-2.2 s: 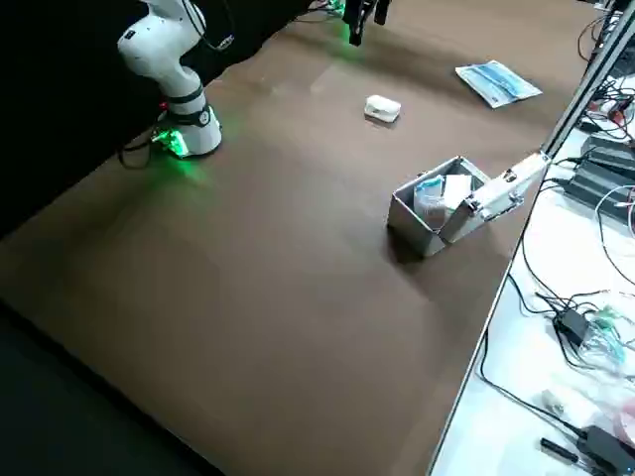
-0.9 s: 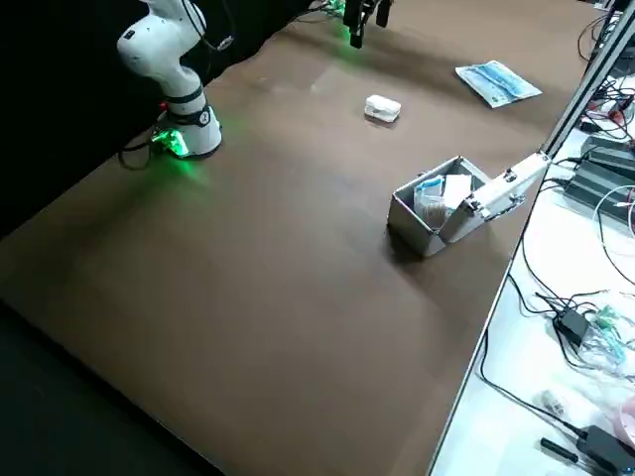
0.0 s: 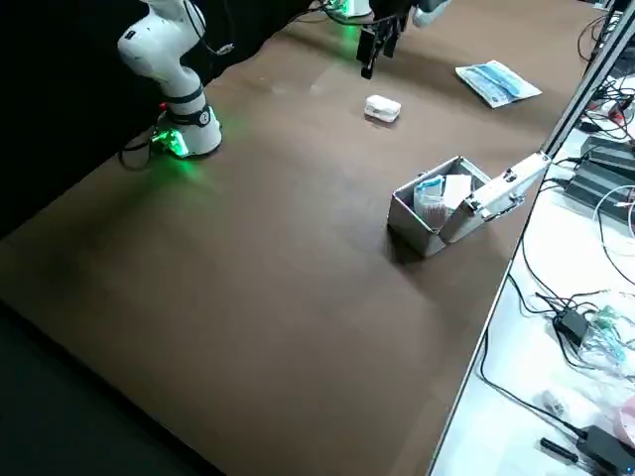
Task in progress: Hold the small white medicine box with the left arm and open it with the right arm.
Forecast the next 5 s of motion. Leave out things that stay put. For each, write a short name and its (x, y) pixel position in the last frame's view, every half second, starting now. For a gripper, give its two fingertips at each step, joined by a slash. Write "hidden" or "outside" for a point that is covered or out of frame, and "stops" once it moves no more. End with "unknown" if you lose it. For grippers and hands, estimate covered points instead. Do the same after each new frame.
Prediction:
left gripper: (366, 77)/(388, 56) (365, 89)/(382, 70) (363, 100)/(376, 85) (370, 105)/(378, 96) (376, 110)/(381, 106) (377, 116)/(381, 113) (376, 122)/(380, 119) (374, 125)/(378, 122) (372, 126)/(376, 123) stops
right gripper: outside outside (493, 0)/(504, 11) (470, 18)/(484, 32) (448, 36)/(464, 53) (430, 58)/(444, 74) (413, 79)/(425, 95) (401, 95)/(412, 109) (393, 102)/(404, 117) (390, 101)/(400, 116) (388, 101)/(398, 115)

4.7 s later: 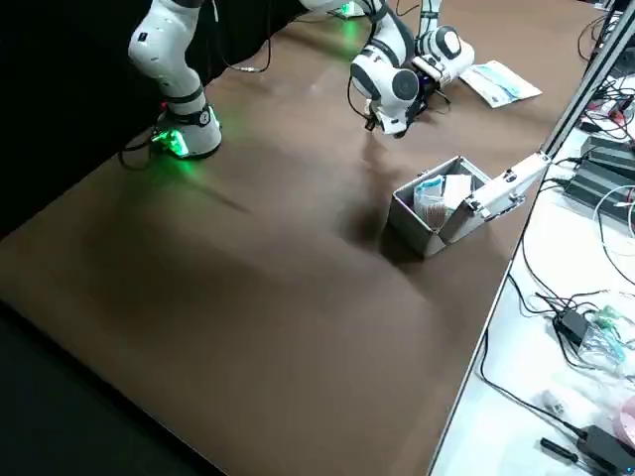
left gripper: (368, 129)/(372, 126) (368, 126)/(372, 124) (368, 124)/(372, 121) (369, 120)/(373, 118) (372, 114)/(376, 112) (375, 109)/(379, 107) (376, 104)/(380, 102) (378, 99)/(382, 97) (378, 99)/(382, 97) (379, 102)/(383, 100) (379, 104)/(383, 102)
right gripper: (388, 101)/(398, 115) (388, 101)/(398, 115) (388, 101)/(397, 114) (388, 101)/(397, 114) (388, 101)/(397, 114) (390, 102)/(400, 115) (396, 103)/(406, 117) (401, 104)/(413, 119) (420, 87)/(434, 102) (447, 62)/(462, 76) (473, 37)/(490, 49)

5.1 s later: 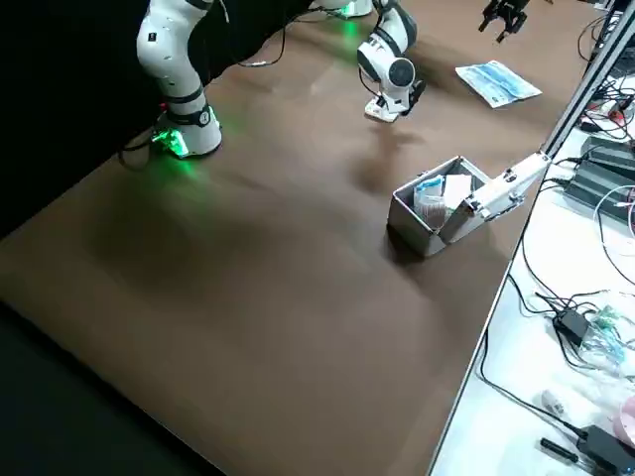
left gripper: (379, 105)/(383, 103) (382, 105)/(386, 103) (384, 104)/(388, 102) (388, 102)/(392, 100) (395, 94)/(399, 92) (402, 87)/(406, 85) (403, 78)/(407, 76) (400, 68)/(404, 67) (390, 61)/(394, 60) (370, 58)/(375, 55) (356, 53)/(365, 44)
right gripper: (480, 30)/(498, 42) (488, 20)/(510, 31) (497, 10)/(521, 20) (502, 3)/(529, 13) outside outside outside outside outside outside outside

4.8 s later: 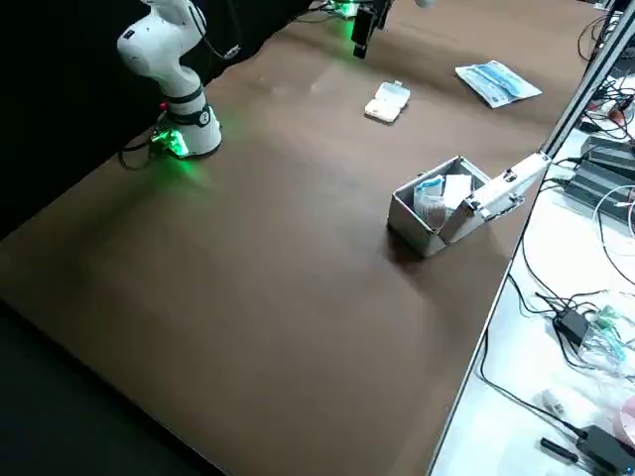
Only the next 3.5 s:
left gripper: (358, 57)/(364, 53) (353, 47)/(367, 30) (346, 43)/(366, 18) (337, 46)/(359, 22) (333, 47)/(356, 23) (335, 44)/(358, 20) (338, 41)/(360, 18) (340, 40)/(362, 16)

